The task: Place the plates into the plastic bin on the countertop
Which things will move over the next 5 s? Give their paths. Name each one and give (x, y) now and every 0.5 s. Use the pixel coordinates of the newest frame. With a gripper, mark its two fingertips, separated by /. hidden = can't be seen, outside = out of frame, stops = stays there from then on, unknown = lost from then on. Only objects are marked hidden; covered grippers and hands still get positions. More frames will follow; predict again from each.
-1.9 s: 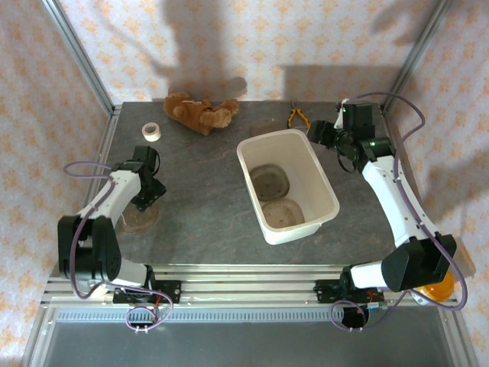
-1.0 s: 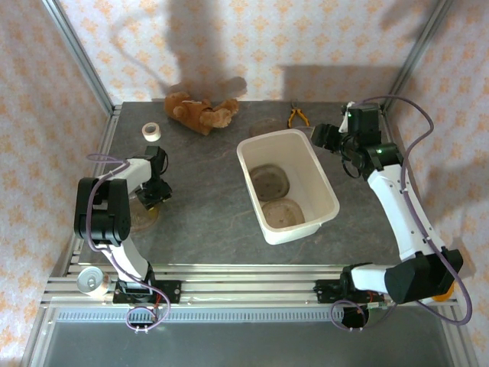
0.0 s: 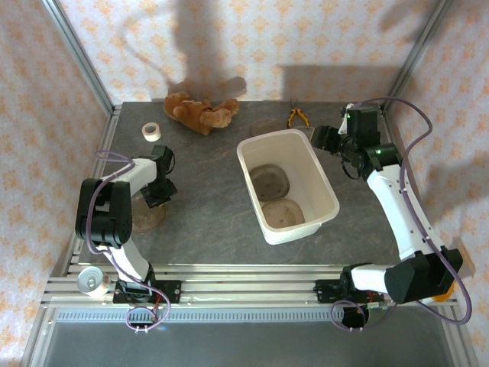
translucent brown plate: (145, 213) (160, 192) (182, 154) (206, 129) (223, 121) (231, 119) (233, 121) (239, 122) (255, 124) (259, 141) (262, 151)
robot's left gripper: (162, 203)/(162, 203) (177, 179)/(177, 179) (192, 139)/(192, 139) (208, 110)/(208, 110) (227, 100)/(227, 100) (232, 101)/(232, 101) (233, 102)/(233, 102) (234, 106)/(243, 93) (220, 86)/(238, 85) (246, 108)/(256, 123) (250, 120)/(254, 135)
robot's right gripper: (317, 136)/(336, 142) (317, 136)/(336, 142) (309, 136)/(326, 141) (268, 136)/(284, 136) (243, 132)/(258, 128) (247, 124)/(255, 121) (251, 125)/(253, 124) (257, 125)/(257, 125) (276, 123)/(276, 123) (280, 138)/(280, 138) (282, 145)/(282, 145)

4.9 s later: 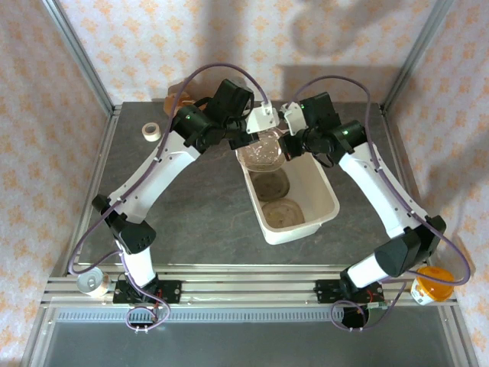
translucent brown plate: (261, 149) (263, 155) (263, 159) (263, 161) (263, 160) (274, 166) (285, 182) (287, 200) (286, 209) (283, 213) (283, 216)
robot's left gripper: (249, 118)/(254, 133) (252, 134)/(255, 147) (254, 131)/(257, 145) (255, 135)/(256, 140) (256, 140)/(256, 140) (267, 140)/(267, 140) (275, 163)/(275, 163) (280, 183)/(280, 183) (279, 194)/(279, 194) (276, 198)/(276, 198) (277, 204)/(277, 204)
robot's right gripper: (282, 144)/(282, 143) (283, 149)/(283, 149) (283, 154)/(284, 153) (282, 155)/(283, 155) (279, 156)/(290, 150) (312, 142)/(336, 138) (348, 133)/(377, 138) (350, 138)/(377, 144) (348, 141)/(375, 148) (345, 142)/(371, 149) (344, 143)/(369, 150)

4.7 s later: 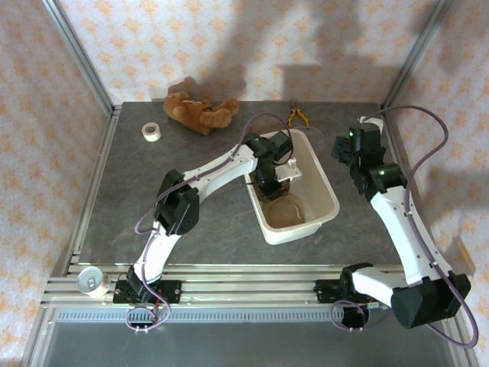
translucent brown plate: (283, 213) (283, 218) (283, 219) (283, 219) (281, 219) (278, 220) (269, 222) (254, 223) (233, 221) (222, 220) (220, 219)
white plastic bin: (287, 186) (288, 190) (288, 191) (288, 191) (285, 191) (282, 192) (274, 194) (261, 195) (239, 193) (226, 193) (224, 193)
dark smoky plate: (269, 183) (270, 186) (270, 187) (269, 187) (266, 187) (262, 188) (257, 189) (248, 188) (233, 186) (223, 186) (221, 186)
translucent brown plate: (282, 216) (283, 219) (283, 220) (283, 220) (281, 220) (278, 221) (269, 223) (254, 223) (233, 221) (222, 221) (220, 220)
robot's left gripper: (276, 198)/(276, 198) (275, 204)/(276, 206) (275, 191)/(280, 200) (274, 166)/(286, 178) (226, 137)/(247, 136) (221, 170)/(240, 166) (227, 171)/(238, 169) (218, 164)/(221, 164) (203, 159)/(206, 159) (190, 157)/(193, 157) (179, 151)/(192, 152)
robot's right gripper: (344, 143)/(370, 150) (343, 144)/(368, 150) (340, 147)/(364, 153) (333, 159)/(356, 165) (321, 168)/(339, 174) (316, 171)/(333, 176) (308, 173)/(325, 178) (299, 175)/(315, 180) (314, 158)/(330, 165) (314, 154)/(328, 161) (316, 150)/(326, 156)

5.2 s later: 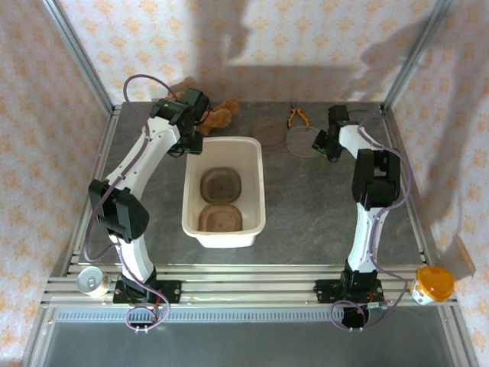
clear plastic plate: (305, 141) (305, 141) (303, 141) (307, 134) (311, 127) (305, 130) (297, 135) (288, 139) (288, 142) (282, 144) (258, 149)
robot's left gripper: (178, 149)/(191, 150) (180, 145)/(194, 145) (181, 139)/(194, 140) (190, 137)/(205, 139) (233, 114)/(247, 122) (260, 107)/(275, 121) (270, 111)/(282, 124) (275, 120)/(280, 125) (277, 124)/(277, 125) (274, 129)/(275, 129) (235, 123)/(235, 123)
robot's right gripper: (317, 149)/(324, 153) (318, 152)/(322, 154) (321, 148)/(321, 148) (325, 151)/(325, 151) (333, 136)/(333, 136) (325, 130)/(325, 130) (316, 136)/(316, 136) (313, 138)/(313, 138) (312, 140)/(312, 140) (305, 140)/(316, 139) (318, 134)/(333, 136)

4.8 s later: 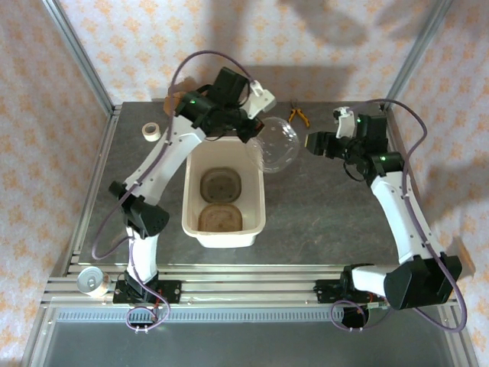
clear plastic plate: (273, 144) (235, 156) (231, 174) (226, 192) (221, 210) (220, 218) (220, 219) stops
robot's left gripper: (260, 127)/(260, 127) (225, 138)/(225, 138) (220, 155)/(220, 155) (221, 176)/(221, 176) (223, 193)/(223, 193) (224, 200)/(224, 200) (225, 205)/(225, 205) (224, 205)/(224, 205) (223, 208)/(223, 208) (223, 206)/(223, 208) (222, 203)/(223, 208)
robot's right gripper: (308, 139)/(323, 139) (324, 135)/(339, 139) (322, 142)/(338, 147) (320, 147)/(335, 152) (319, 150)/(334, 155) (319, 153)/(334, 158) (317, 155)/(332, 161) (315, 155)/(330, 160) stops

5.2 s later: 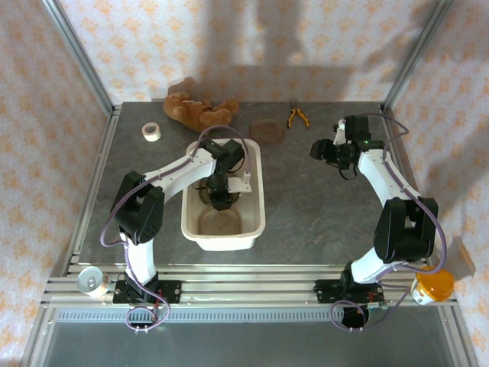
robot's left gripper: (222, 203)/(224, 209) (224, 198)/(226, 205) (222, 190)/(226, 200) (218, 168)/(225, 179) (202, 125)/(216, 129) (201, 125)/(214, 125) (192, 124)/(207, 124) (191, 125)/(206, 125) stops
robot's right gripper: (313, 153)/(327, 159) (313, 153)/(327, 158) (314, 150)/(328, 156) (314, 149)/(328, 154) (298, 144)/(312, 150) (281, 141)/(294, 147) (278, 135)/(289, 141) (281, 137)/(287, 139) (282, 136)/(285, 138) (279, 135)/(279, 135) (280, 134)/(280, 134)

